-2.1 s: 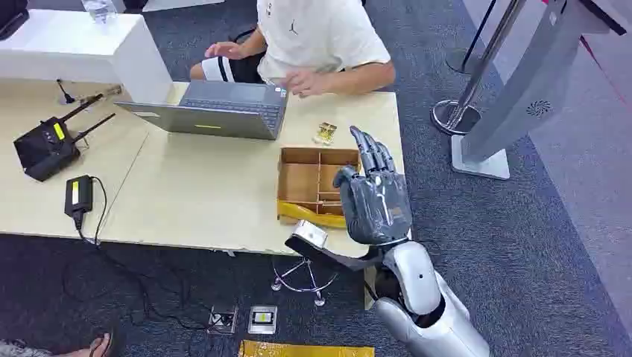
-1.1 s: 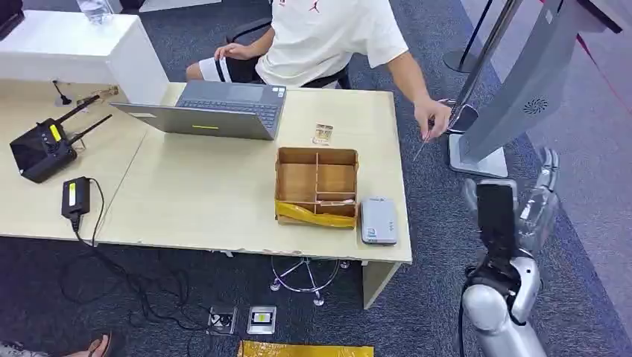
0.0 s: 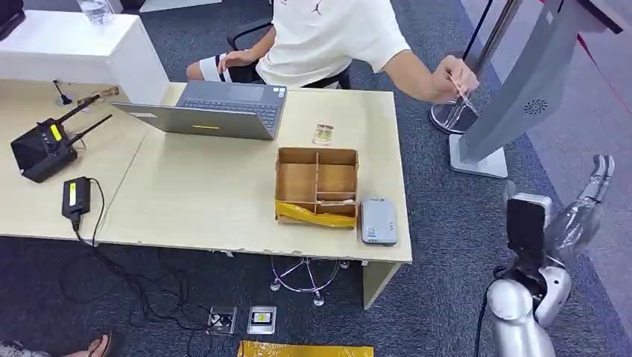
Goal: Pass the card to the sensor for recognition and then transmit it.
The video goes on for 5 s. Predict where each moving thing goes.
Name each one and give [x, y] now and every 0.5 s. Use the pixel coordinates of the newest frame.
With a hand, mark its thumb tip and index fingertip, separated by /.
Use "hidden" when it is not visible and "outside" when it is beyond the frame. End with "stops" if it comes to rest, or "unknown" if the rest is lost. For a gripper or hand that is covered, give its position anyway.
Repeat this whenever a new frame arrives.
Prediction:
yellow printed card: [464, 96] [394, 96] [346, 147] [339, 165] [341, 180] [353, 192] [365, 204] [374, 209] [382, 210] [391, 214] [397, 219]
robot hand: [511, 182]/[598, 157] [390, 170]/[446, 111] [348, 184]/[380, 123] [337, 183]/[354, 136] [335, 186]/[340, 152] [344, 196]/[347, 173] [354, 207]/[353, 195] [363, 213]/[360, 205] [371, 216]/[368, 208] [381, 221]/[377, 213] [387, 226]/[382, 218]
human hand on the right: [454, 88]/[462, 85] [393, 82]/[402, 87] [340, 124]/[348, 131] [330, 145]/[337, 153] [319, 145]/[323, 152] [304, 111]/[305, 119] [289, 78]/[287, 86] [282, 65]/[278, 73] stops

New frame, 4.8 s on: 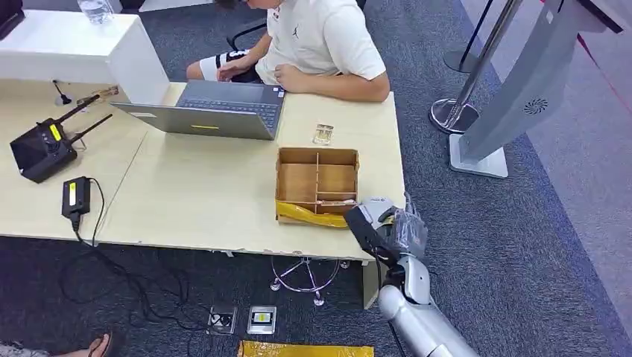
yellow printed card: [395, 218] [400, 221] [404, 123] [408, 45] hidden hidden [331, 130] stops
robot hand: [384, 225]/[380, 217] [390, 228]/[385, 220] [392, 132]/[387, 122] [391, 60]/[388, 45] [380, 82]/[381, 54] [356, 92]/[368, 34] [329, 143]/[349, 75] [324, 202]/[339, 139] [335, 210]/[349, 155] [334, 223]/[344, 168] [322, 226]/[327, 172]
human hand on the right: [279, 67]/[275, 75] [279, 67]/[275, 75] [322, 66]/[324, 73] [357, 66]/[365, 72] [365, 72]/[373, 75] [351, 94]/[357, 102] [340, 121]/[340, 132] [339, 130]/[337, 139] [330, 124]/[336, 141] stops

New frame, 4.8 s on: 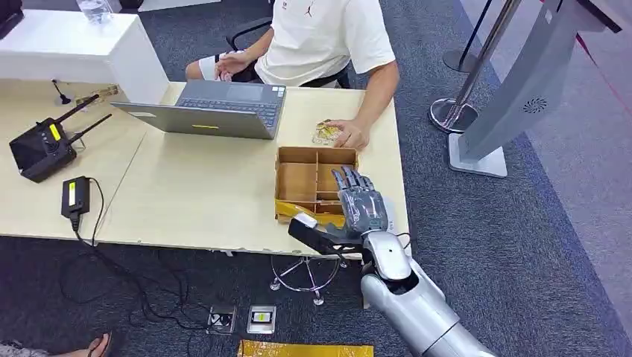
thin white stick: [336, 202] [336, 202] hidden [336, 202] [336, 202] [336, 202] [336, 202] [335, 202] [332, 200] [325, 183] [318, 144]
robot hand: [327, 226]/[334, 172] [317, 226]/[320, 172] [311, 225]/[311, 173] [316, 217]/[315, 174] [325, 211]/[325, 180] [332, 211]/[332, 187] [333, 211]/[332, 189] [331, 211]/[331, 190] [326, 208]/[325, 189] [319, 188]/[316, 176] [317, 139]/[311, 141]
human hand on the right: [326, 123]/[334, 144] [326, 126]/[333, 145] [327, 133]/[332, 146] [328, 138]/[332, 146] stops

